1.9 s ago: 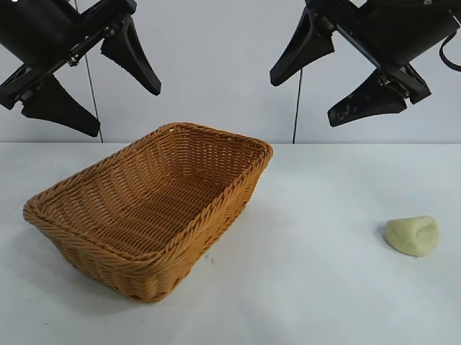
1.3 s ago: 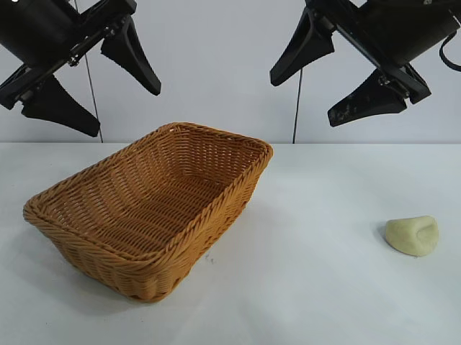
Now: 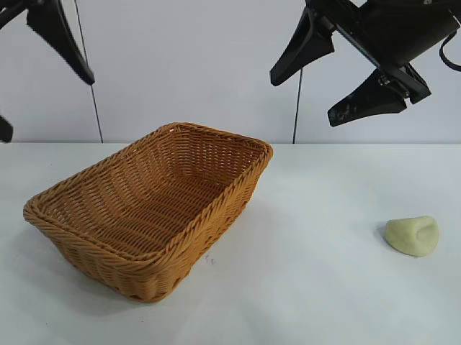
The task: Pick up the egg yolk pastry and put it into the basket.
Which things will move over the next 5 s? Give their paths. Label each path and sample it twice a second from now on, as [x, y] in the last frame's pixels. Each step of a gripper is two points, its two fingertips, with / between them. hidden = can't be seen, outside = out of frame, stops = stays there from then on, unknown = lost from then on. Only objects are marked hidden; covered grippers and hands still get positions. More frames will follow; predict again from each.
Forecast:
brown wicker basket: [149, 208] [149, 208] [149, 208] [161, 208] [172, 207] [192, 192] [212, 198] [215, 207] [214, 216] stops
robot's left gripper: [20, 134]/[77, 96] outside/[47, 148] [18, 223]/[75, 183] [51, 279]/[101, 242] [74, 268]/[86, 259] [78, 214]/[90, 209] [110, 198]/[120, 195] [118, 207]/[128, 205] [103, 217]/[137, 211] [94, 175]/[140, 167] [76, 100]/[121, 99]

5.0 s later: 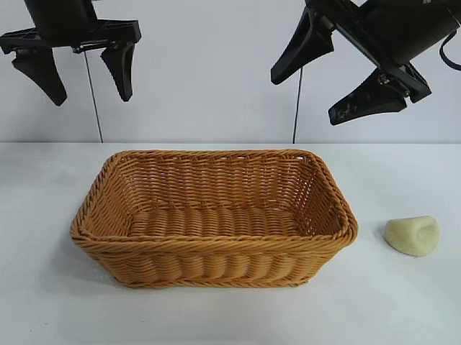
pale yellow egg yolk pastry: [412, 236] [412, 236] [412, 236] [412, 236] [412, 236] [412, 236] [412, 236] [413, 234] [416, 229] [419, 224] [423, 136]
robot's left gripper: [76, 100]/[121, 99] outside/[29, 95] outside outside outside stops
robot's right gripper: [297, 96]/[334, 117] [297, 96]/[334, 117] [297, 96]/[334, 117] [297, 96]/[334, 117] [297, 96]/[334, 117] [309, 106]/[347, 122] [398, 102]/[444, 110] [417, 168]/outside [405, 238]/[448, 244] [426, 237]/[436, 238] [440, 137]/[449, 138]

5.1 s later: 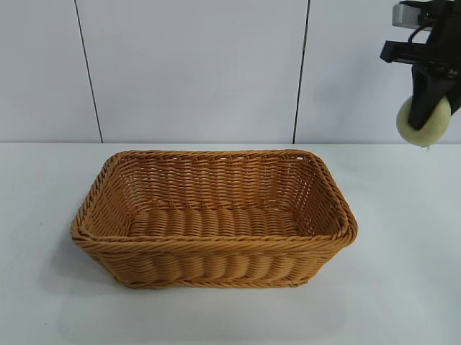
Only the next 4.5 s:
pale yellow egg yolk pastry: [424, 120] [300, 116] [221, 165] [222, 211] [222, 218] stops
robot's right gripper: [433, 128]/[442, 128] [303, 120]/[311, 119] [226, 166]/[234, 165] [221, 210]/[242, 205] [225, 129]/[264, 119] [318, 96]/[357, 89] [412, 90]/[455, 88] [422, 108]/outside outside outside

